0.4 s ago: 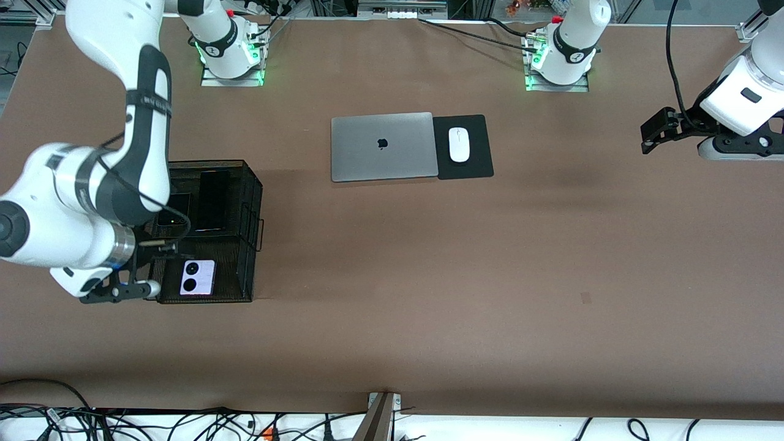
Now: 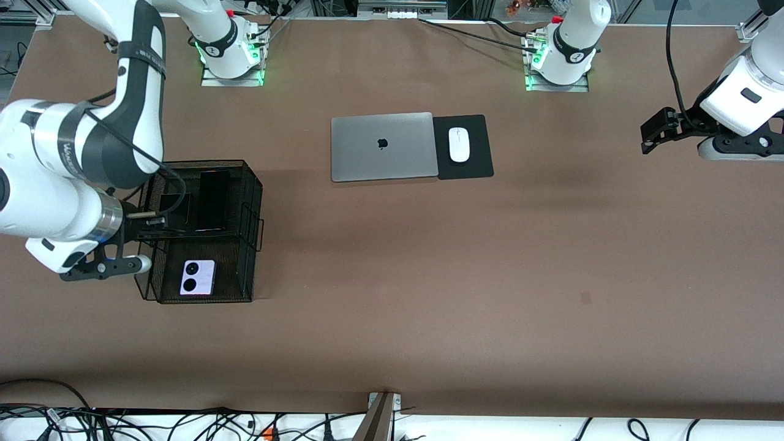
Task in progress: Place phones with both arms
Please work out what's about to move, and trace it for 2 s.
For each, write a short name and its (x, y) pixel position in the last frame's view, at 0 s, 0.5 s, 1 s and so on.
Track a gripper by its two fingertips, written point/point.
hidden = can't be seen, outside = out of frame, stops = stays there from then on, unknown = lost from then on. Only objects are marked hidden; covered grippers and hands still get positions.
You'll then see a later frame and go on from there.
robot's right gripper: (137, 235)/(180, 230) (120, 206)/(166, 202) (79, 171)/(127, 168) (51, 156)/(100, 156) (48, 153)/(98, 153)

